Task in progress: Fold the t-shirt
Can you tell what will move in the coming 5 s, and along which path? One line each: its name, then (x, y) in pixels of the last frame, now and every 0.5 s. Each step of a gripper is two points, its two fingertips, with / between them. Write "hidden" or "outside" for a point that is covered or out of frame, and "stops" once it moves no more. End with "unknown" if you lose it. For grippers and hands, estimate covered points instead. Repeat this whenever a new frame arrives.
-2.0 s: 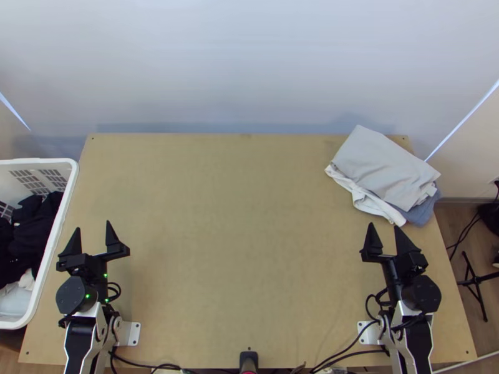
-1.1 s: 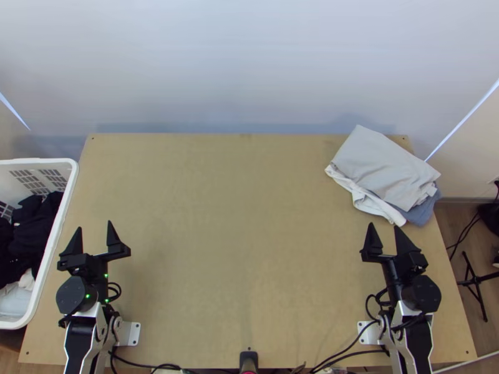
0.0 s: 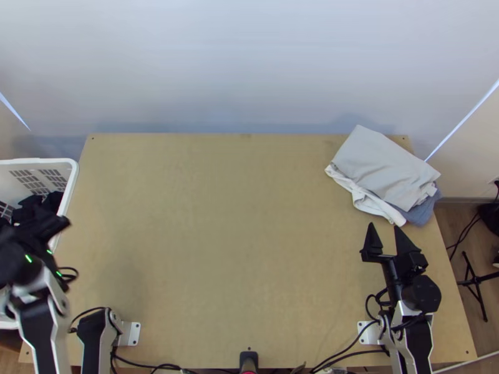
black t-shirt: (35, 226) (35, 226) (35, 226) (34, 225) (30, 218) (38, 193) (69, 170) (147, 195) (191, 217) (212, 223) (214, 224)
robot's left gripper: (10, 224)/(42, 204) outside/(15, 222) (14, 244)/(30, 219) (29, 232)/(42, 211) (40, 217)/(41, 216) outside (76, 126)/(76, 126) (209, 196)/(209, 196) (271, 233)/(271, 233) (281, 202)/(309, 218) (196, 161)/(226, 165)

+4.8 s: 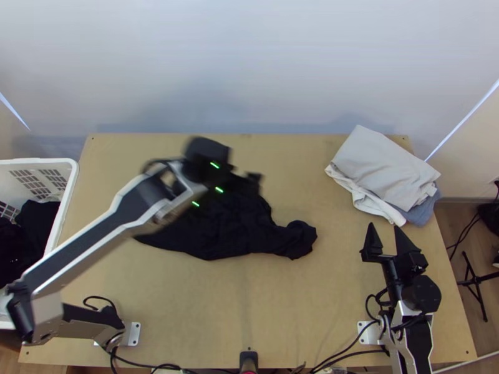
robot's left gripper: (236, 168)/(265, 177) (132, 170)/(164, 170) (74, 213)/(106, 204) (71, 227)/(102, 214) (89, 216)/(118, 204) (108, 209)/(133, 198) (111, 209)/(134, 199) (107, 209)/(131, 199) stops
robot's right gripper: (368, 223)/(394, 226) (368, 223)/(394, 226) (367, 223)/(393, 226) (359, 225)/(385, 225) (356, 220)/(384, 218) (309, 184)/(339, 174) (241, 172)/(267, 167) (225, 185)/(248, 183) (225, 189)/(246, 184) (228, 195)/(244, 189) (231, 195)/(242, 190)

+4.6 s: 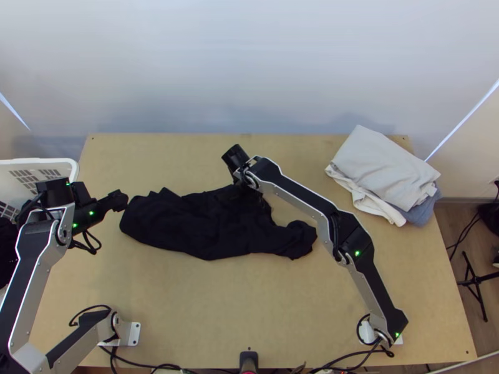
black t-shirt: (214, 224) (215, 224) (216, 224) (218, 223) (220, 221) (222, 220) (223, 217) (227, 202) (221, 173) (223, 159) (226, 198)
robot's left gripper: (105, 208)/(128, 197) (104, 209)/(128, 198) (103, 209)/(127, 198) (107, 209)/(131, 199) (118, 201)/(143, 196) (126, 197)/(150, 196) (130, 202)/(143, 203) (126, 181)/(126, 181) (84, 122)/(84, 122) (91, 155)/(91, 155) (145, 243)/(145, 243)
robot's right gripper: (230, 195)/(242, 189) (232, 195)/(240, 191) (240, 194)/(241, 194) (245, 164)/(246, 164) (272, 169)/(273, 169) (280, 171)/(281, 171) (281, 170)/(281, 170) (286, 156)/(287, 156) (298, 101)/(298, 101) (329, 94)/(329, 94) (319, 174)/(319, 174)

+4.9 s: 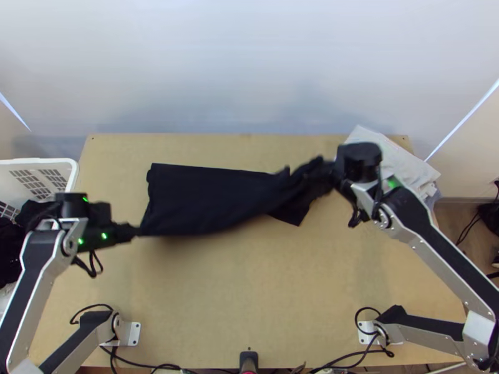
black t-shirt: (225, 196) (227, 204) (228, 211) (228, 211) (228, 211) (229, 211) (229, 211) (231, 206) (237, 178) (238, 134) (235, 87)
robot's left gripper: (139, 231)/(139, 231) (158, 257)/(158, 257) (151, 247)/(168, 247) (148, 253)/(158, 252) (150, 254)/(156, 254) (148, 256)/(154, 256) (153, 260)/(158, 260) (149, 240)/(149, 240) (110, 172)/(110, 172) (89, 107)/(89, 107) (7, 66)/(7, 66)
robot's right gripper: (321, 159)/(321, 159) (317, 202)/(317, 202) (318, 209)/(319, 209) (318, 209)/(319, 209) (320, 208)/(320, 208) (320, 208)/(320, 208) (321, 207)/(322, 207) (325, 203)/(325, 203) (345, 145)/(346, 145) (357, 60)/(358, 60) outside

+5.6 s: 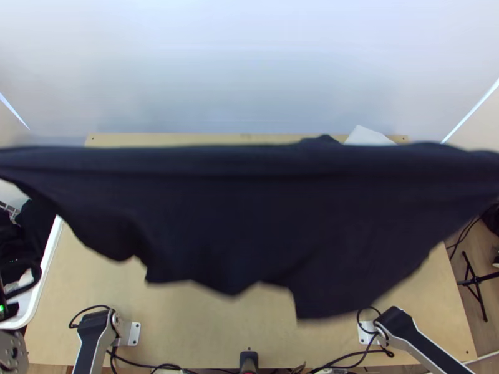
black t-shirt: (261, 217) (255, 256) (245, 276) (243, 263) (238, 229) (238, 216) (239, 210) stops
robot's left gripper: outside (71, 218)/(71, 218) (115, 218)/(115, 218) (126, 197)/(126, 197) (125, 175)/(125, 175) (118, 156)/(124, 151) (100, 135)/(118, 120) (104, 197)/(127, 196) (121, 262)/(136, 275) (134, 270)/(146, 287) (145, 277)/(150, 288)
robot's right gripper: outside (401, 185)/(402, 184) (336, 194)/(336, 194) (336, 170)/(336, 170) (327, 144)/(327, 144) (316, 118)/(322, 120) (312, 104)/(337, 112) (321, 170)/(348, 181) (320, 193)/(345, 200) (320, 201)/(344, 208) (322, 205)/(346, 211)

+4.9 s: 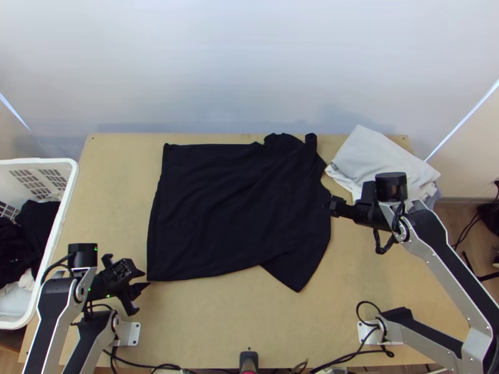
black t-shirt: (239, 210) (239, 210) (239, 210) (239, 210) (239, 210) (239, 210) (240, 209) (241, 206) (243, 170) (246, 125) (249, 81)
robot's left gripper: (144, 275)/(150, 285) (144, 278)/(150, 293) (152, 276)/(154, 280) (156, 273)/(156, 273) (155, 271)/(155, 271) (153, 273)/(153, 273) (153, 274)/(153, 274) (151, 261)/(151, 261) (147, 208)/(147, 208) (127, 126)/(127, 126) (57, 41)/(57, 41)
robot's right gripper: (322, 204)/(346, 211) (323, 206)/(347, 212) (323, 206)/(346, 212) (325, 230)/(347, 238) (326, 235)/(337, 240) (320, 239)/(329, 243) (319, 242)/(328, 245) (323, 233)/(324, 234) (335, 171)/(336, 171) (343, 96)/(343, 96) (403, 17)/(404, 17)

